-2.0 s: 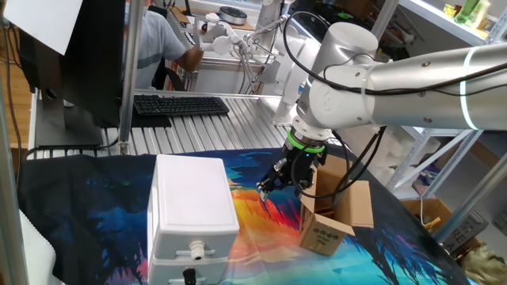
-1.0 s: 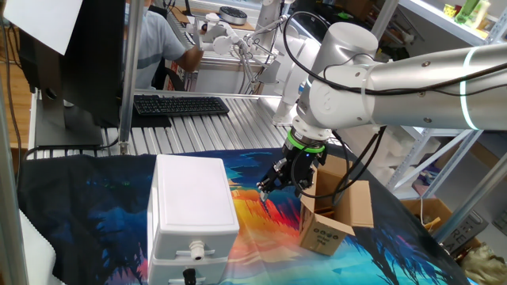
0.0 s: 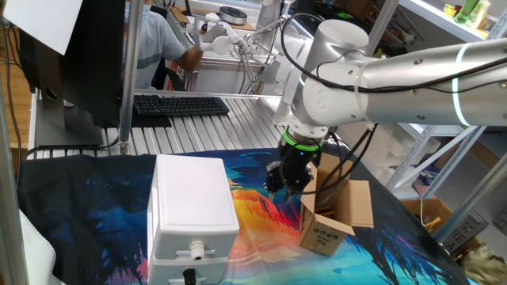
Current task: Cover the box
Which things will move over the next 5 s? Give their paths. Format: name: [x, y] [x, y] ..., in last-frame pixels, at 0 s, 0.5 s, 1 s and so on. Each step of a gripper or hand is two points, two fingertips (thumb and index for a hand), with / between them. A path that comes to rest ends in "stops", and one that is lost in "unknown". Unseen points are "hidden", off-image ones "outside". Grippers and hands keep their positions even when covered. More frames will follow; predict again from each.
operator's hand: [204, 28]/[207, 25] [204, 28]/[207, 25] [204, 28]/[207, 25] [207, 28]/[210, 25] [210, 30]/[213, 27] [213, 30]/[217, 27] [213, 29]/[217, 25] [206, 27]/[210, 24] [195, 26]/[200, 23] [191, 26]/[195, 23] [186, 26]/[190, 23]
gripper: [270, 201]/[286, 202] [278, 202]/[278, 202] [281, 201]/[281, 201] [286, 201]/[286, 201] [291, 206]/[297, 205] stops

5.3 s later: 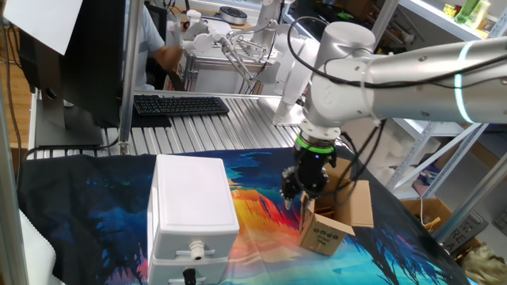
operator's hand: [183, 26]/[188, 23] [185, 28]/[190, 25] [190, 30]/[196, 27] [196, 33]/[201, 29] [198, 34]/[203, 31] [200, 35]/[204, 31] [200, 32]/[204, 29] [200, 30]/[204, 27] [202, 29]/[206, 26] [202, 32]/[206, 29] [202, 35]/[206, 32]
gripper: [292, 210]/[304, 210] [298, 215]/[311, 212] [310, 223]/[321, 218] [318, 223]/[328, 216] [323, 230]/[334, 223] [322, 229]/[333, 222] [324, 219]/[334, 212] [321, 204]/[332, 198] [320, 199]/[329, 193] [317, 203]/[326, 197] [316, 203]/[326, 197]

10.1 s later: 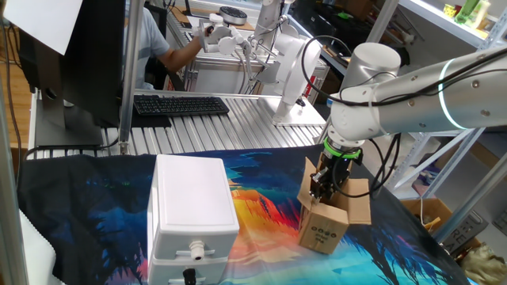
gripper: [315, 202]/[325, 198] [315, 202]/[325, 198] [315, 202]/[325, 199] [315, 202]/[325, 199] [315, 202]/[326, 199] [317, 201]/[327, 198] [319, 199]/[330, 197] [322, 199]/[332, 197] [317, 205]/[328, 203] [315, 206]/[325, 204] [326, 199]/[337, 197]

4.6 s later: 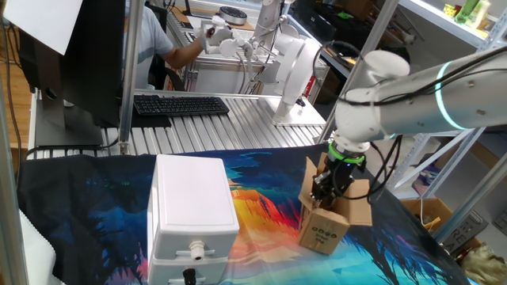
operator's hand: [209, 32]/[213, 29] [212, 27]/[216, 24] [211, 22]/[215, 19] [210, 17]/[214, 13] [204, 17]/[208, 14] [204, 23]/[208, 19] [204, 28]/[208, 25] [202, 25]/[206, 22] [204, 23]/[208, 20] [206, 22]/[210, 19] [208, 23]/[212, 20]
gripper: [315, 206]/[326, 204] [326, 198]/[338, 196] [326, 187]/[337, 186] [323, 179]/[335, 178] [323, 179]/[335, 179] [323, 178]/[335, 178] [322, 177]/[335, 178] [318, 169]/[330, 170] [315, 163]/[331, 161] [315, 156]/[329, 152] [317, 150]/[329, 146]

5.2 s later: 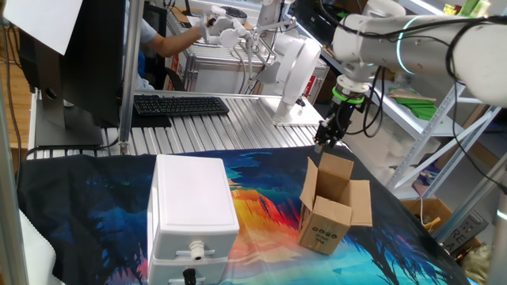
operator's hand: [209, 23]/[213, 20] [209, 24]/[213, 21] [208, 26]/[212, 23] [208, 28]/[212, 25] [206, 31]/[210, 28] [204, 36]/[208, 33] [203, 40]/[207, 36] [203, 40]/[207, 37] [202, 40]/[206, 37] [199, 30]/[203, 27] [195, 22]/[199, 19]
gripper: [317, 152]/[329, 148] [316, 154]/[328, 150] [316, 161]/[325, 158] [319, 165]/[329, 163] [317, 175]/[331, 172] [308, 181]/[323, 178] [305, 184]/[320, 182] [305, 185]/[320, 184] [305, 182]/[320, 181] [305, 170]/[322, 169] [292, 151]/[309, 152]

